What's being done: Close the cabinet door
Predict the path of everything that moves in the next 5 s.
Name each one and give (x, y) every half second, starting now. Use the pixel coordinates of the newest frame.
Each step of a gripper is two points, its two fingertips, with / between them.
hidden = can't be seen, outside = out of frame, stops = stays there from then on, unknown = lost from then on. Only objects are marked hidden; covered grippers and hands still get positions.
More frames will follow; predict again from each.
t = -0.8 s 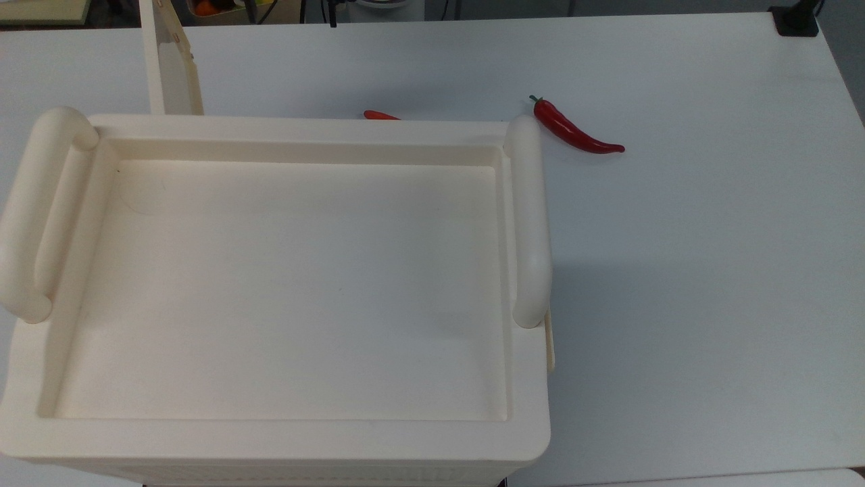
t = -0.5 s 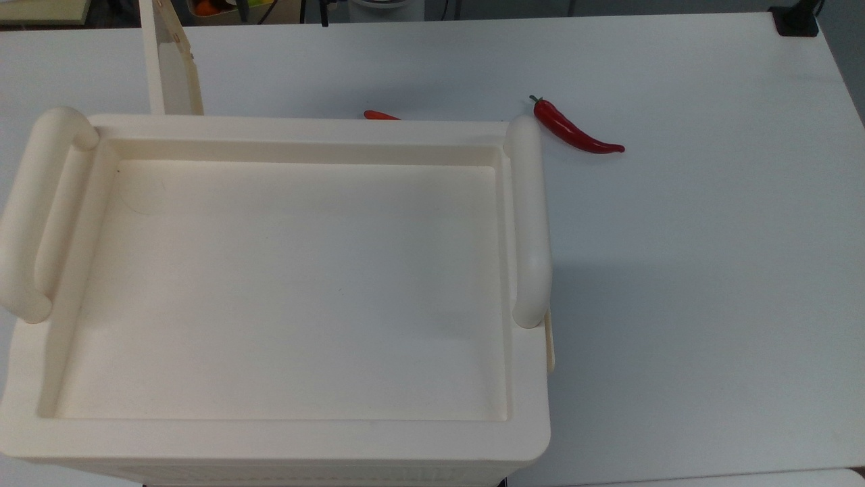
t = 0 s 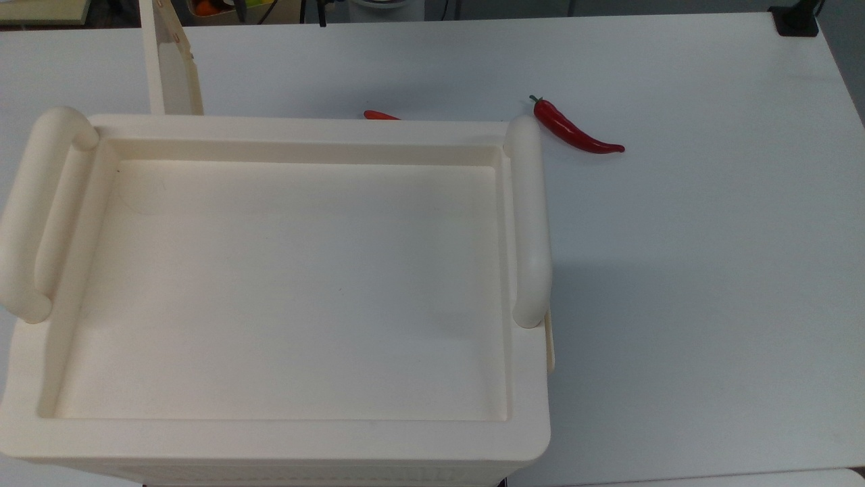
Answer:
cream cabinet door: (176, 92) (176, 92) (176, 92) (176, 92) (176, 92) (176, 92) (176, 92) (178, 92) (228, 99) (284, 107) hidden
black robot gripper: (242, 20)/(323, 26) (240, 20)/(320, 26) (243, 22)/(314, 27) (266, 30)/(292, 31) (251, 21)/(258, 21) outside (103, 12)/(110, 12) (120, 29)/(128, 28) (177, 64)/(187, 63) (232, 104)/(243, 103) (241, 134)/(250, 134)

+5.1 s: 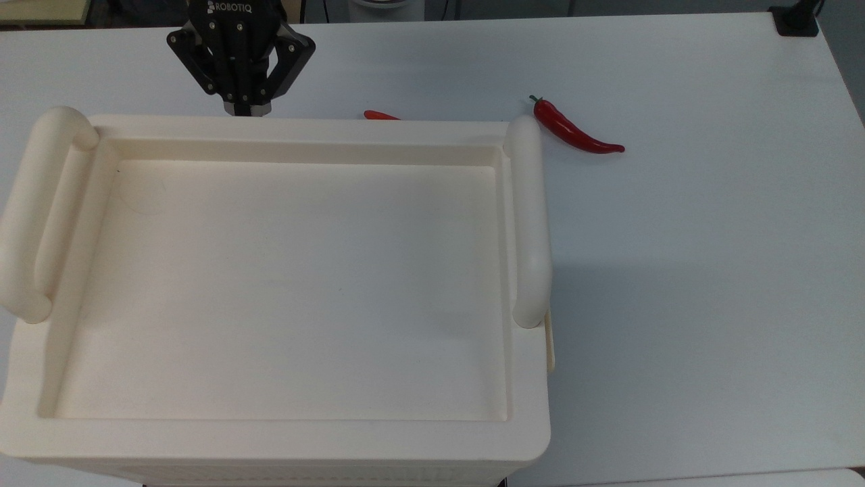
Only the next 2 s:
black robot gripper: (241, 134)/(250, 134) (255, 140)/(263, 140) (268, 94)/(275, 94) (277, 45)/(285, 45) (284, 45)/(303, 46)

